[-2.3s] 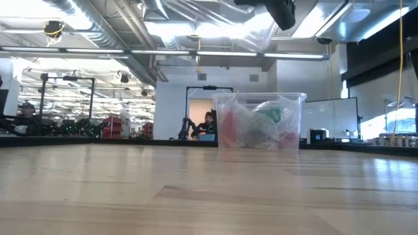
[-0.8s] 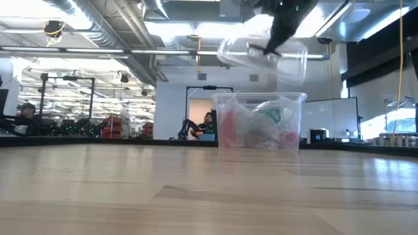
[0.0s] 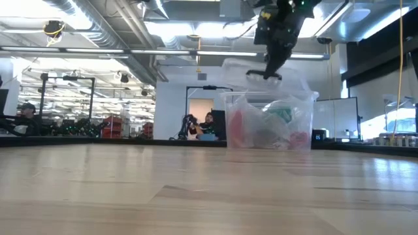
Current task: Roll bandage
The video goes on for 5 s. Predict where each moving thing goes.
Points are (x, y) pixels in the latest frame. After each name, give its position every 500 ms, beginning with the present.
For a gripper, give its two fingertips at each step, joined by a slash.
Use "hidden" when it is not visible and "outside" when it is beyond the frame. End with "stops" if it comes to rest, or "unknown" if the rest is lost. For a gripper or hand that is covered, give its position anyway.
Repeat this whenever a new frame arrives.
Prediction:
clear plastic lid: (267, 78) (272, 74) (276, 90) (270, 85) (269, 87) (267, 88) stops
robot's right gripper: (265, 76)/(264, 77) (272, 64)/(271, 65) (273, 85)/(272, 86) (270, 79)/(270, 80) (269, 84)/(268, 85) (264, 84)/(264, 86) (263, 73)/(264, 76) (265, 89)/(266, 91) (265, 87)/(265, 90) (263, 85)/(264, 90) (268, 49)/(266, 58)

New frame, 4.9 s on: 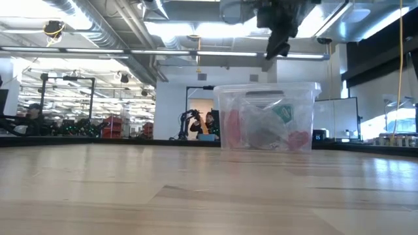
robot's left gripper: outside outside (152, 1)/outside outside (134, 18)/(133, 17) (125, 42)/(125, 42) (123, 53)/(123, 52) (116, 58)/(116, 58) (113, 56)/(113, 56) stops
robot's right gripper: (268, 50)/(267, 58) (269, 85)/(265, 88) (262, 100)/(262, 100) (256, 42)/(254, 49) (276, 37)/(276, 40) (298, 47)/(298, 47) (310, 62)/(310, 62) (316, 60)/(316, 60) (318, 61)/(318, 61) (333, 50)/(333, 50) (324, 66)/(324, 66)

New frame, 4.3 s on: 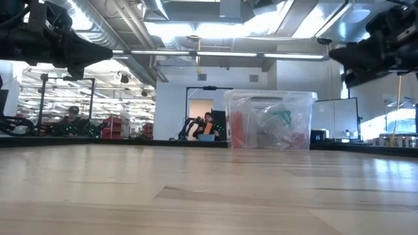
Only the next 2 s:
robot's right gripper: (328, 56)/(328, 57) (329, 58)/(328, 58) (324, 66)/(324, 67) stops

